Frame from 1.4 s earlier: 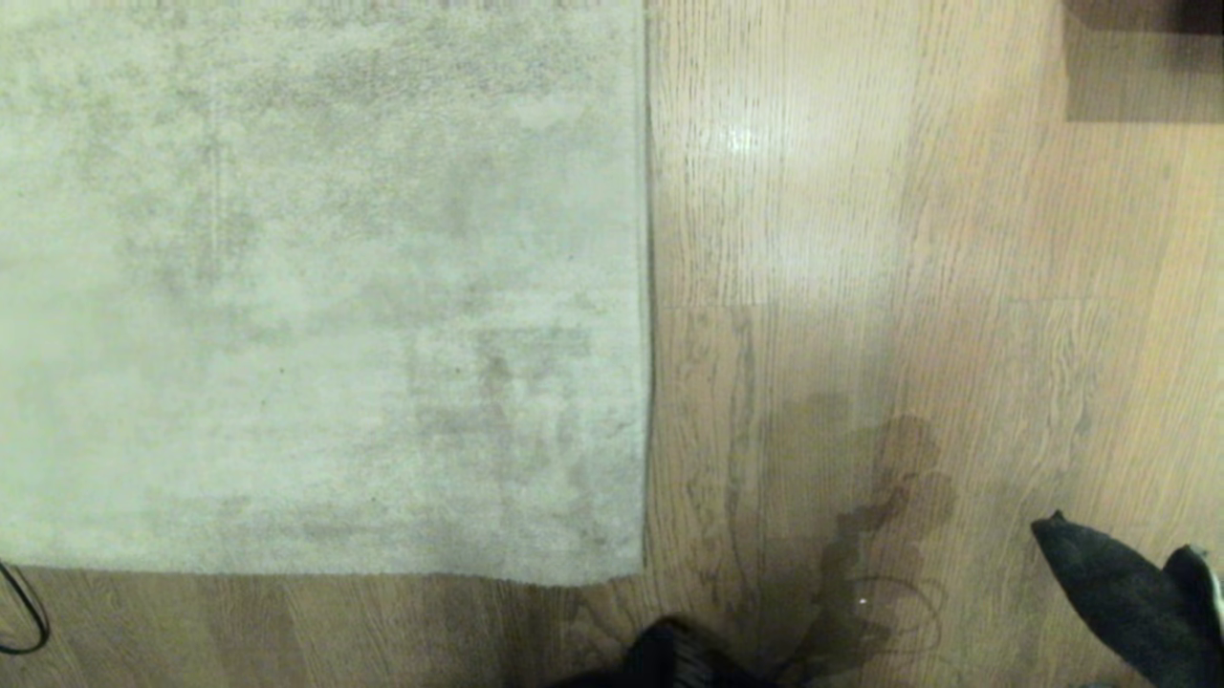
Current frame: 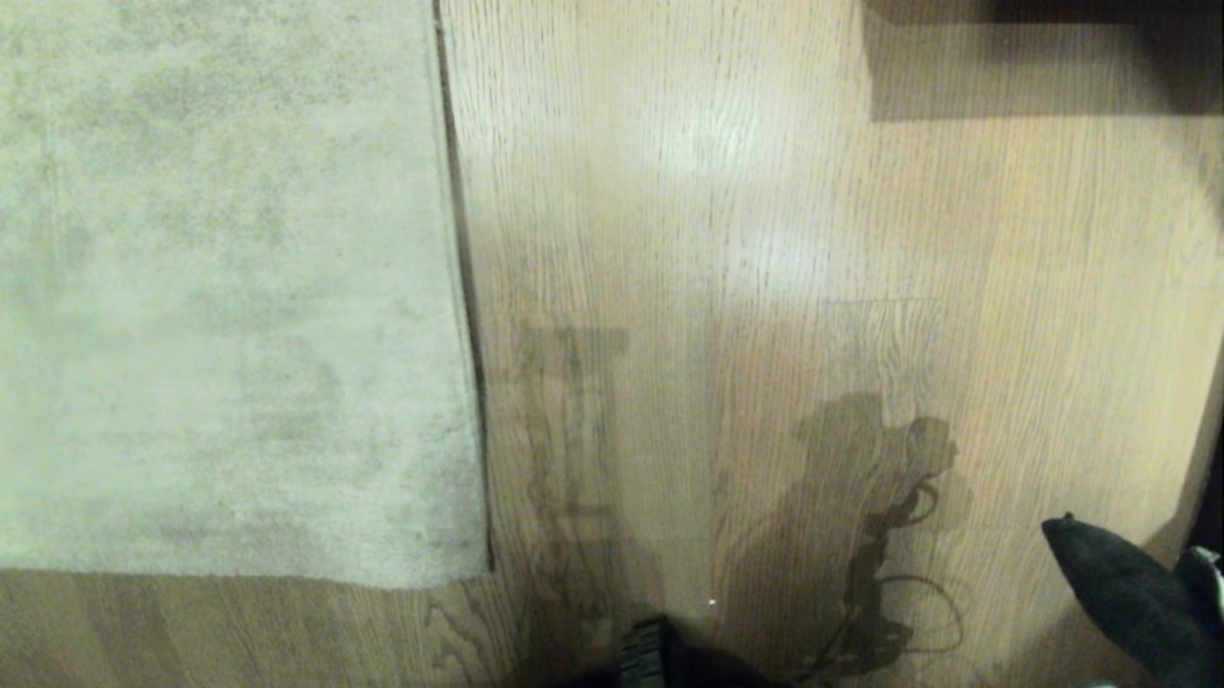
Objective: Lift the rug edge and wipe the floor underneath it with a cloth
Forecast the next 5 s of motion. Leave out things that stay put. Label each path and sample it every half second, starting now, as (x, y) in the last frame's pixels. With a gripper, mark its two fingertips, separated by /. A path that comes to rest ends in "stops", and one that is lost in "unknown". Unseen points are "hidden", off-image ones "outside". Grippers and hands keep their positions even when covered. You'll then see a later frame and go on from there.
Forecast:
dark grey cloth: (1157, 617) (1153, 615) (1152, 615) (1151, 613) (1142, 590) (1119, 519) (1091, 428) (1070, 392) (1021, 386) (977, 386) (977, 386)
robot's right gripper: outside outside outside outside outside (1214, 529)/(1218, 529) (1163, 447)/(1165, 447) (1136, 404)/(1139, 404) (1104, 415)/(1107, 416) (1068, 430)/(1137, 433) (1054, 423)/(1153, 428)

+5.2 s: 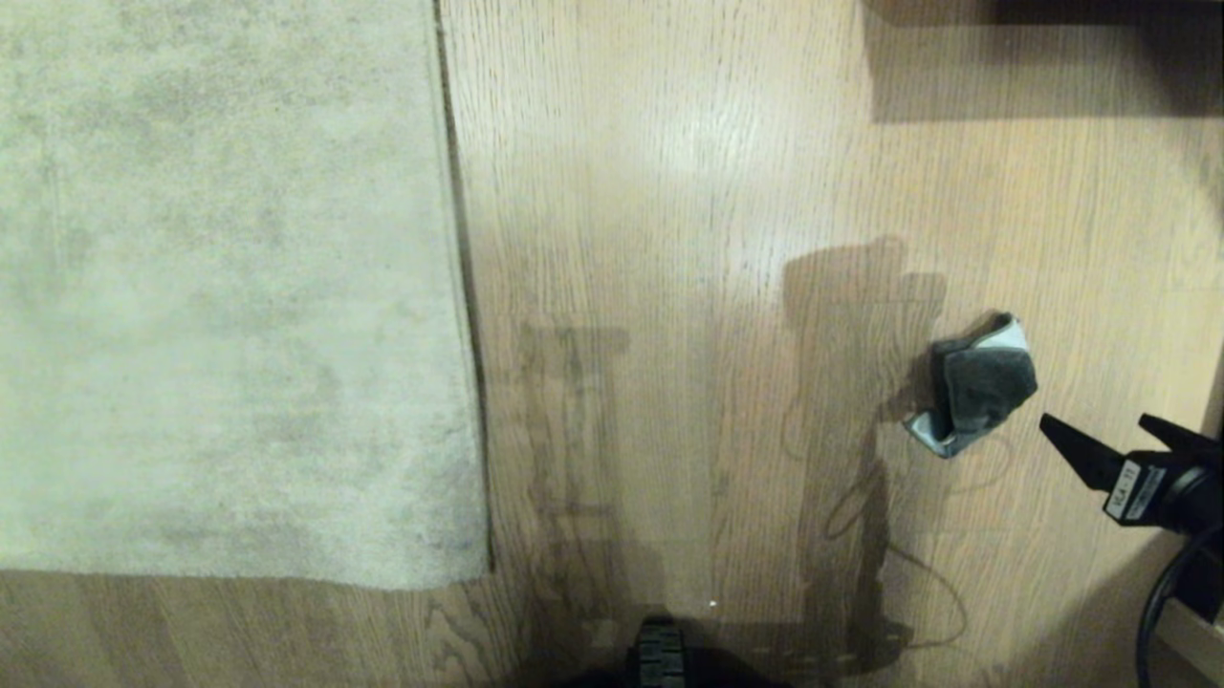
robot's right gripper: (1052, 417)/(1156, 422) (1063, 412)/(1180, 418) (1092, 425)/(1219, 430) (1103, 441)/outside (1115, 496)/outside (1190, 557)/(1215, 556) outside outside outside stops

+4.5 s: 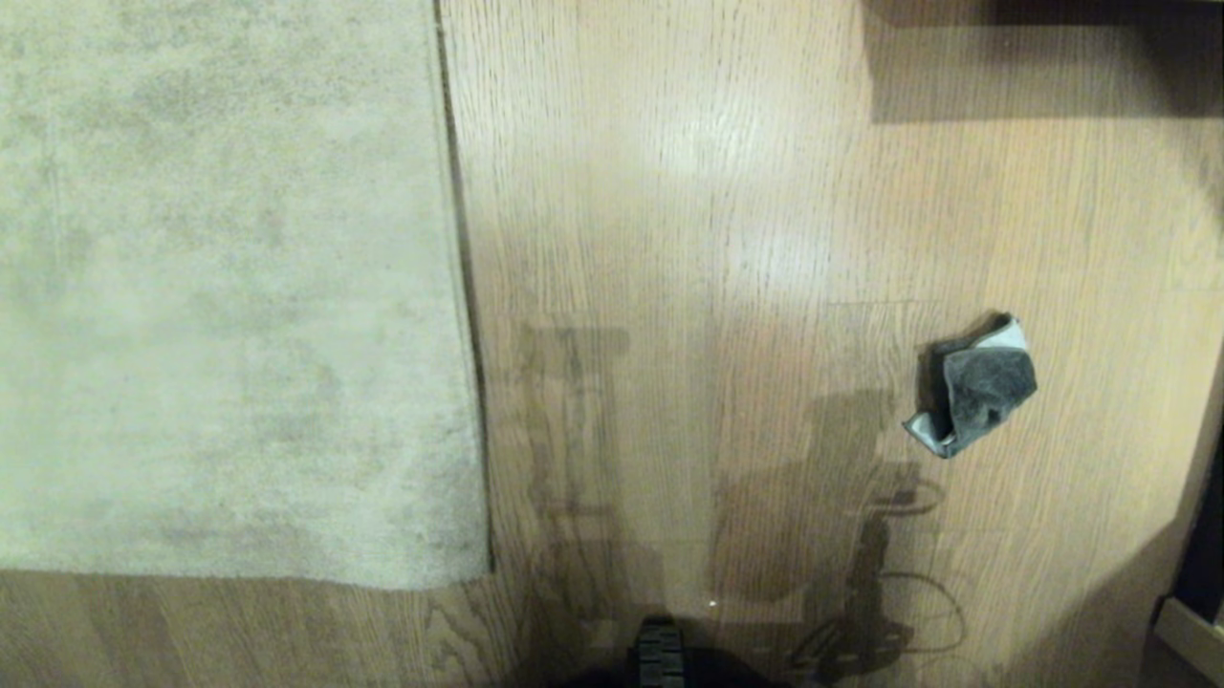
dark grey cloth: (977, 386) (977, 386) (977, 386) (977, 386) (977, 386) (977, 386) (977, 386) (970, 390) (961, 395) (944, 406) (920, 426)

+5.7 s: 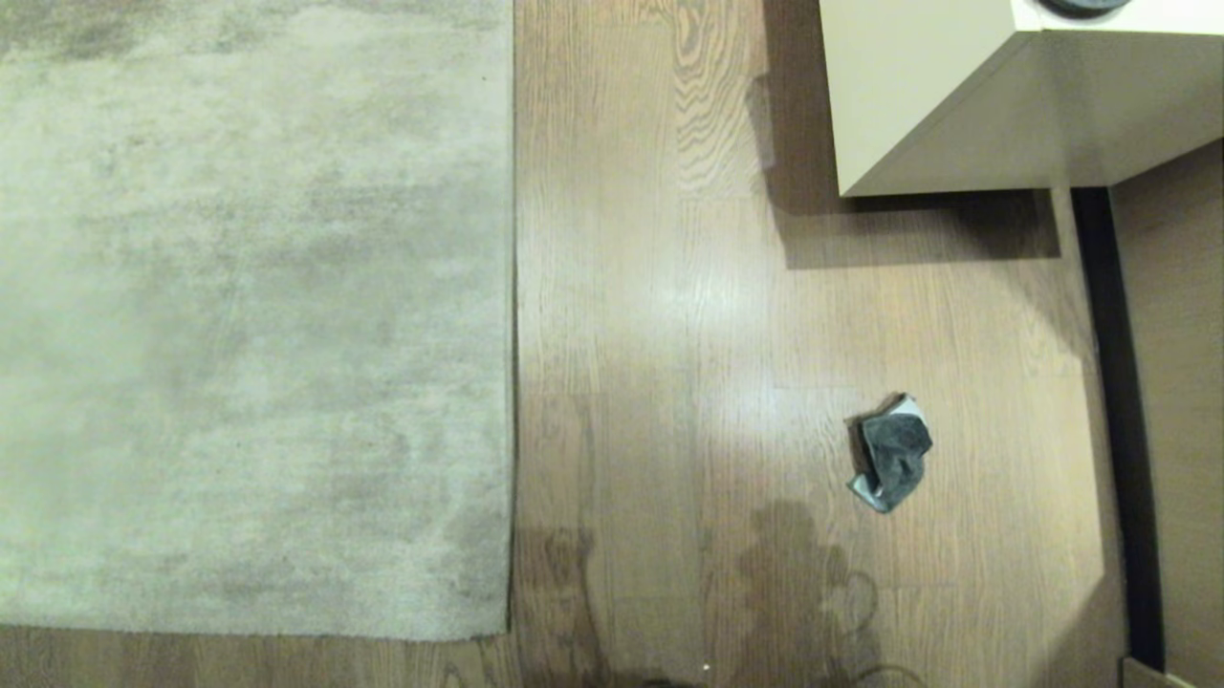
dark grey cloth: (893, 453) (879, 474) (867, 498) (859, 521) (850, 545) (845, 571) (842, 598) (840, 627) (839, 638) stops

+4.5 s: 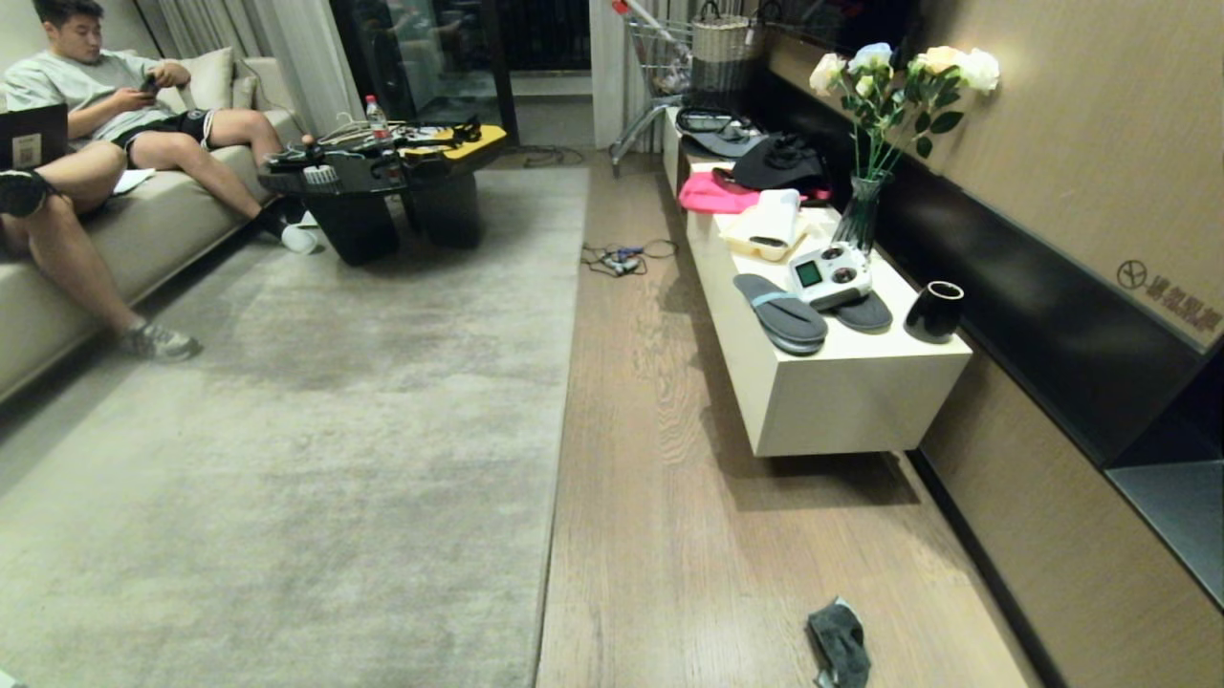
dark grey cloth: (838, 646) (838, 646) (838, 646) (838, 646) (837, 647) (830, 654) (821, 663) (811, 670) (802, 676) (796, 679) (792, 681)

